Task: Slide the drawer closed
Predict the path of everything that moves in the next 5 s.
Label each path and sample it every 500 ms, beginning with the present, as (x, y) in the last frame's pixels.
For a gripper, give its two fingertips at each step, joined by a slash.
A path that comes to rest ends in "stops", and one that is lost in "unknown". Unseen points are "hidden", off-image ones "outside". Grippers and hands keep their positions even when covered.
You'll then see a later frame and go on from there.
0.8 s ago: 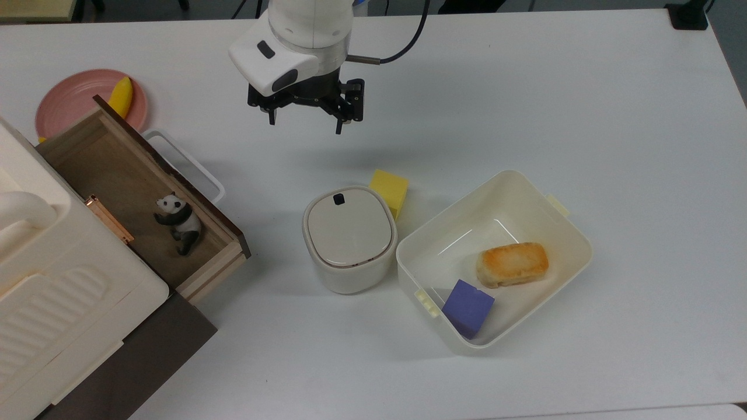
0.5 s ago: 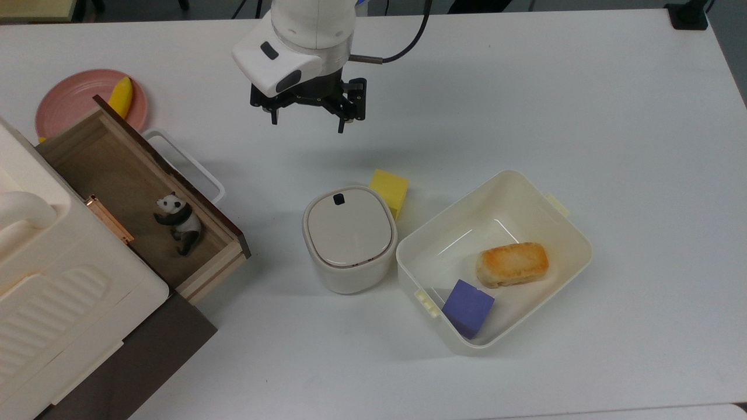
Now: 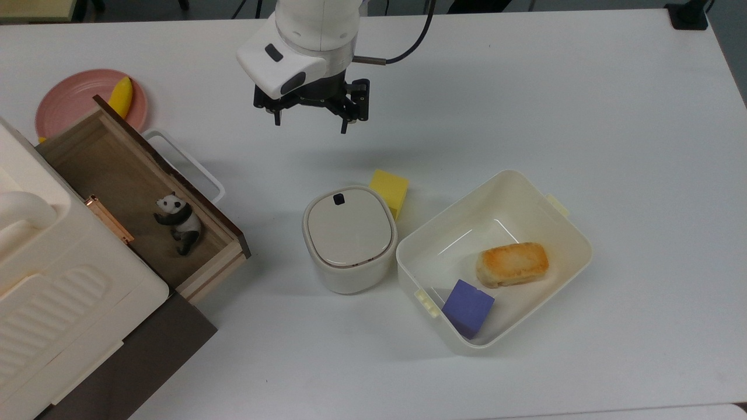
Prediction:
wooden drawer with white handle: (140, 199) (140, 199) (140, 199) (140, 199) (140, 199) (140, 199) (140, 199) (139, 200) (135, 203) (111, 221) (96, 234)
toy panda: (180, 223) (180, 223) (180, 223) (180, 223) (180, 223) (180, 223) (180, 223) (180, 224) (176, 228) (151, 245) (138, 254)
gripper: (281, 120)/(341, 128) (282, 120)/(342, 128) (295, 122)/(355, 128) (299, 127)/(358, 132) (293, 133)/(343, 136) (247, 135)/(264, 139) (203, 148)/(212, 153) (202, 172)/(210, 177) (192, 184)/(198, 190) (152, 192)/(158, 198) (133, 202)/(140, 208)

